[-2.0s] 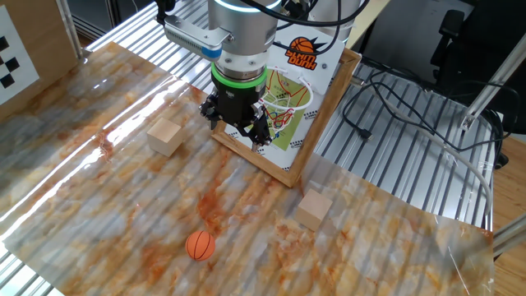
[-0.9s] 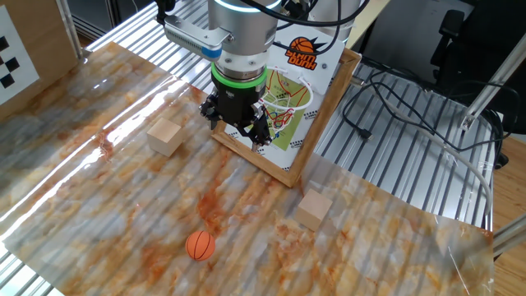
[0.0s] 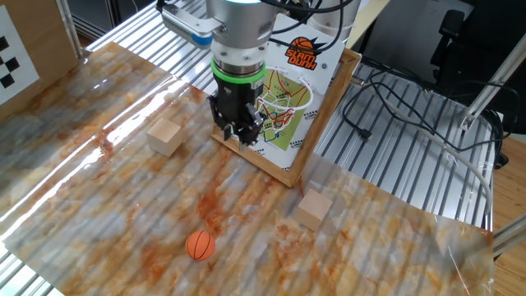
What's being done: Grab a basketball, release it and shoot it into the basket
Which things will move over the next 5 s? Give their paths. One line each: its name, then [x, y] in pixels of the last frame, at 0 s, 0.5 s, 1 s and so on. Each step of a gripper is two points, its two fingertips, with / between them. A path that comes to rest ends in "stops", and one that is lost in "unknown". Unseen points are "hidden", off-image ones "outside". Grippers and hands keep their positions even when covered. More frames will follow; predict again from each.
gripper: [244, 149]/[227, 137] [236, 145]/[235, 144] [235, 151]/[235, 151] [231, 168]/[231, 168] [223, 189]/[223, 189] [220, 203]/[220, 203] [215, 214]/[215, 214] stops

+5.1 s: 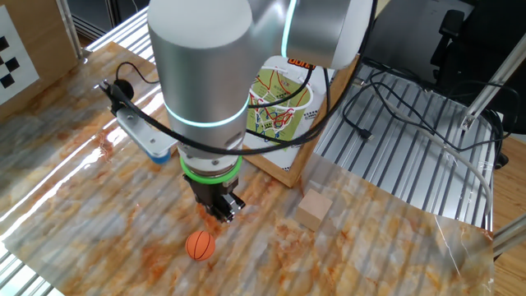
small orange basketball: [200, 246] [200, 246] [200, 246] [200, 246] [200, 246] [200, 246] [200, 247] [200, 249] [199, 244] [198, 229] [201, 205]
gripper: [218, 218]/[213, 214] [216, 232]/[199, 216] [218, 248]/[192, 223] [216, 253]/[189, 228] [216, 259]/[189, 234] [215, 262]/[189, 238] [215, 261]/[188, 239] [209, 259]/[191, 244] [208, 257]/[190, 243] [208, 242]/[188, 227] [213, 210]/[192, 195]

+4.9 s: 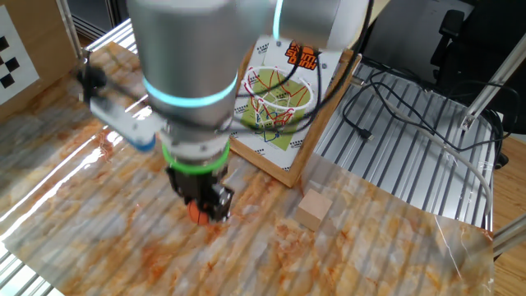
small orange basketball: [201, 210] [205, 183] [212, 163] [221, 142] [229, 125] [242, 105] [252, 95] stops
gripper: [211, 222]/[191, 206] [216, 191]/[194, 176] [224, 170]/[203, 154] [234, 147]/[212, 132] [243, 129]/[221, 114] [254, 111]/[231, 96] [267, 99]/[244, 85] stops

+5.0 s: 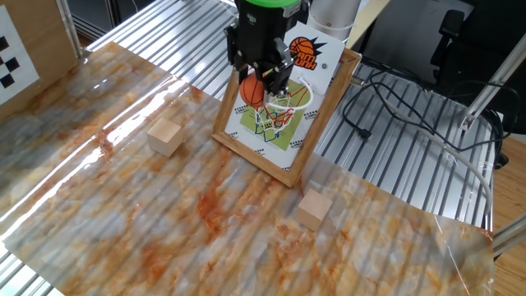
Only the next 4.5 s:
small orange basketball: [253, 91] [259, 78] [265, 71] [271, 63] [275, 65] [275, 81] [264, 145] hidden hidden hidden
gripper: [265, 98]/[244, 82] [269, 85]/[247, 69] [276, 69]/[255, 55] [282, 69]/[262, 55] [284, 71]/[265, 58] [285, 78]/[267, 64] [289, 83]/[264, 61] [293, 88]/[262, 59] [290, 90]/[265, 65] [291, 93]/[265, 67]

